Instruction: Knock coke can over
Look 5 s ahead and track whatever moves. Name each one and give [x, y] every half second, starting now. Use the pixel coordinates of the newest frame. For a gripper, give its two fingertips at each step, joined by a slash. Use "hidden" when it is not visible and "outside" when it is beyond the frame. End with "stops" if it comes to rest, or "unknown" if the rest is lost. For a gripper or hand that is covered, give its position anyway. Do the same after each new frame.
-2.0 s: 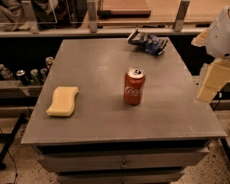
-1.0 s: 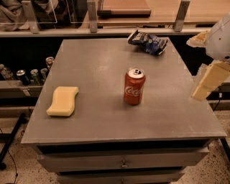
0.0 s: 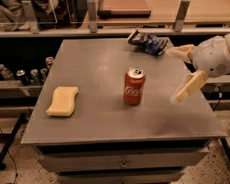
robot gripper: [166, 52]/[173, 101] [159, 57]/[167, 102] [151, 60]/[160, 103] [143, 61]/[151, 103] [134, 63]/[143, 105] [128, 65]/[136, 108] [125, 66]/[130, 110] [125, 67]/[131, 111] [126, 69]/[131, 112] [129, 72]/[133, 107] [132, 79]/[130, 97]

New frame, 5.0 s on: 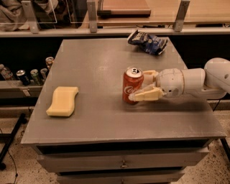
red coke can: [133, 86] [136, 83] [141, 80] [150, 72] [160, 60] [157, 58] [150, 61] [141, 70] [134, 78] [130, 83] [127, 87]
robot gripper: [132, 79]/[130, 97] [135, 78]/[133, 94] [140, 76]/[138, 91] [150, 67]/[147, 83] [160, 55]/[157, 72] [156, 51]/[157, 71] [147, 51]/[153, 73] [136, 58]/[147, 80] [126, 67]/[142, 85] [122, 72]/[139, 88] [120, 75]/[138, 90]

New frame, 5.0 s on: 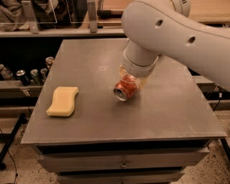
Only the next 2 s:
robot gripper: [120, 75]/[138, 90] [119, 76]/[137, 90] [118, 76]/[138, 91] [107, 66]/[153, 95] [107, 66]/[153, 95]

